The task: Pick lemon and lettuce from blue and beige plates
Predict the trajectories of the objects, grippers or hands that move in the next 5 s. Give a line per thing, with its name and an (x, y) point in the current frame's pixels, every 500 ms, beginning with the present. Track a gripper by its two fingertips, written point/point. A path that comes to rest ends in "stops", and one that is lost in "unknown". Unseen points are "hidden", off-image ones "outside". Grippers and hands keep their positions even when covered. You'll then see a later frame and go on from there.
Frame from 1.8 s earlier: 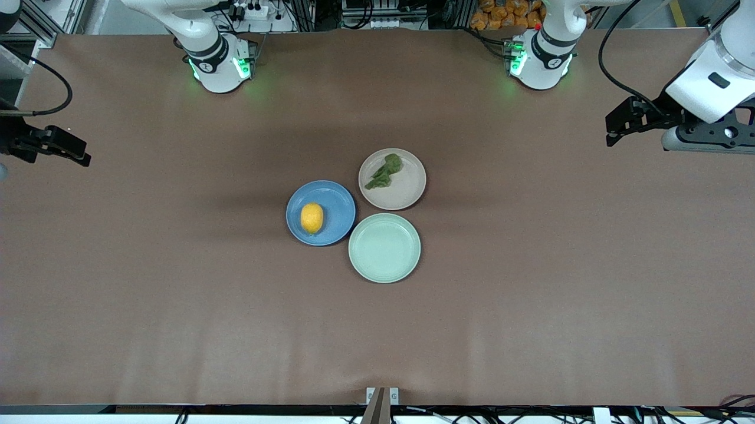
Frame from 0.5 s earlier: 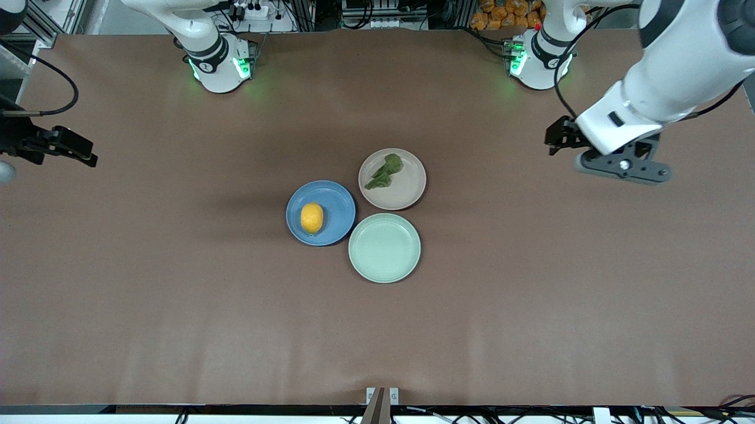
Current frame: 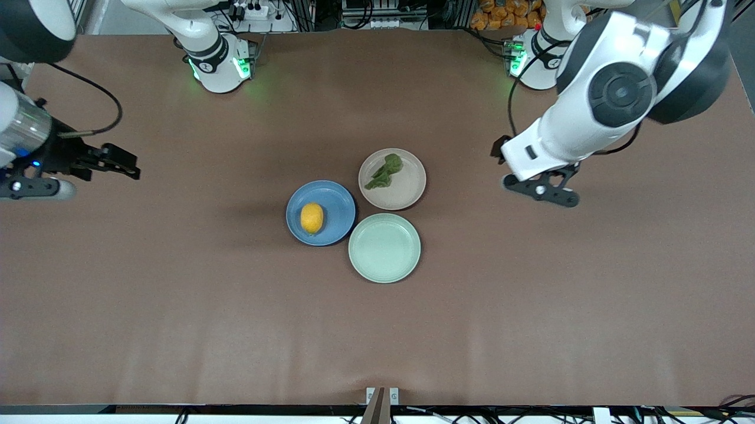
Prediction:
robot's left gripper: (500, 162)/(541, 174) (442, 173)/(479, 186) (394, 172)/(425, 184) (381, 162)/(409, 174) (377, 159)/(404, 171) (377, 160)/(403, 172) (381, 162)/(396, 168) (386, 167)/(387, 167) (388, 170)/(389, 170) (423, 196)/(424, 196) (480, 231)/(481, 231)
robot's right gripper: (94, 177)/(139, 175) (155, 194)/(195, 195) (216, 204)/(252, 209) (253, 214)/(286, 219) (276, 215)/(306, 221) (286, 215)/(316, 221) (295, 212)/(324, 219) (301, 214)/(329, 221) (302, 215)/(330, 221) (309, 218)/(326, 223) (301, 222)/(319, 227)

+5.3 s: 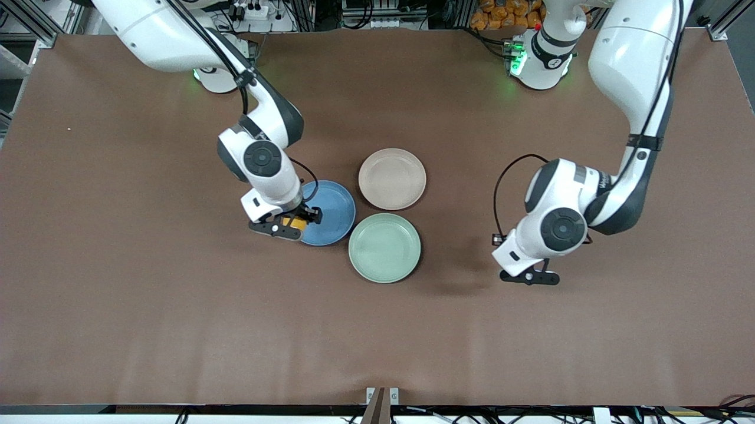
yellow lemon: (297, 219) (255, 215) (220, 217) (185, 219) (175, 221) (182, 223) (188, 224) stops
robot's left gripper: (510, 245)/(511, 245) (529, 255)/(530, 255) (529, 256)/(536, 257) (520, 256)/(548, 260) (527, 251)/(561, 255) (531, 240)/(566, 243) (550, 224)/(585, 227) (562, 212)/(600, 214) (573, 196)/(615, 200) (593, 174)/(641, 179) (605, 157)/(655, 161)
robot's right gripper: (289, 218)/(308, 222) (248, 210)/(269, 212) (203, 213)/(225, 214) (171, 213)/(193, 213) (166, 219)/(187, 218) (174, 221)/(193, 220) (183, 224)/(202, 222) (190, 225)/(208, 223) (190, 225)/(211, 224) (184, 225)/(213, 223) (169, 222)/(201, 220)

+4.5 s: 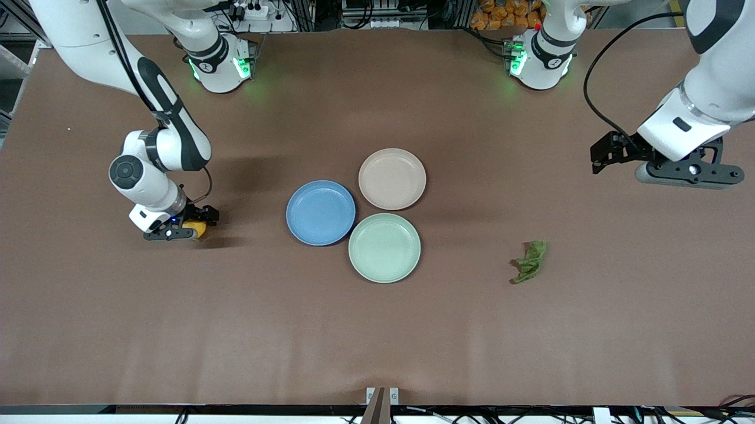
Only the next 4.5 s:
robot's left gripper: (595, 172)/(643, 176) (605, 156)/(656, 160) (611, 148)/(662, 151) (614, 141)/(666, 143) (608, 138)/(660, 141) stops
robot's right gripper: (183, 225)/(213, 223) (167, 222)/(199, 220) (144, 228)/(180, 225) (99, 220)/(142, 218) (64, 204)/(111, 203) (33, 181)/(85, 181) (18, 171)/(72, 171) (24, 163)/(76, 163) (28, 161)/(80, 161) (38, 159)/(87, 158)

